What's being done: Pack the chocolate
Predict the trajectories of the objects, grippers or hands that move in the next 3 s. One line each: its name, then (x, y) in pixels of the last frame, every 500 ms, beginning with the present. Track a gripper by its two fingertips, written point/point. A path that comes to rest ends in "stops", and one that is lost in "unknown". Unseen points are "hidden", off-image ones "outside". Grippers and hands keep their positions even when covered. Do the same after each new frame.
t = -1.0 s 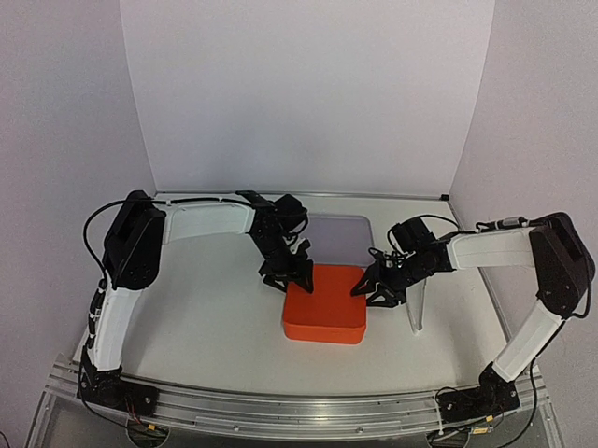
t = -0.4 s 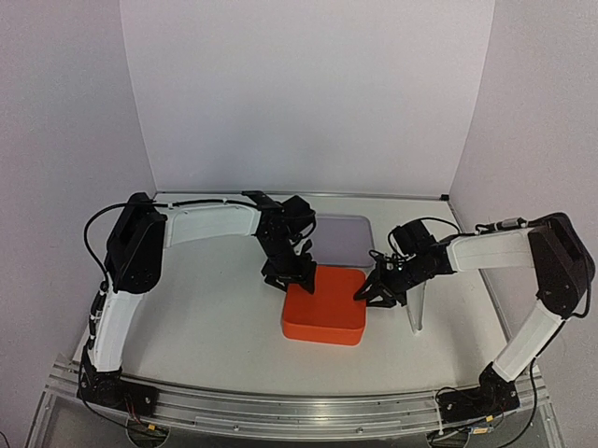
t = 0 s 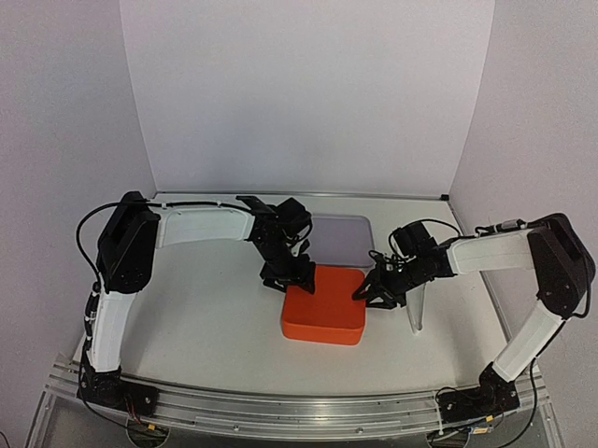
robot's left gripper: (289, 293)/(313, 294) (276, 294)/(310, 295) (278, 315)/(307, 313) (278, 322)/(299, 317) (276, 323)/(295, 318) (274, 321)/(296, 315) (251, 269)/(286, 266)
robot's right gripper: (354, 298)/(363, 305) (351, 299)/(369, 311) (347, 315)/(365, 326) (346, 319)/(357, 326) (347, 323)/(356, 328) (345, 318)/(356, 323) (348, 283)/(377, 290)

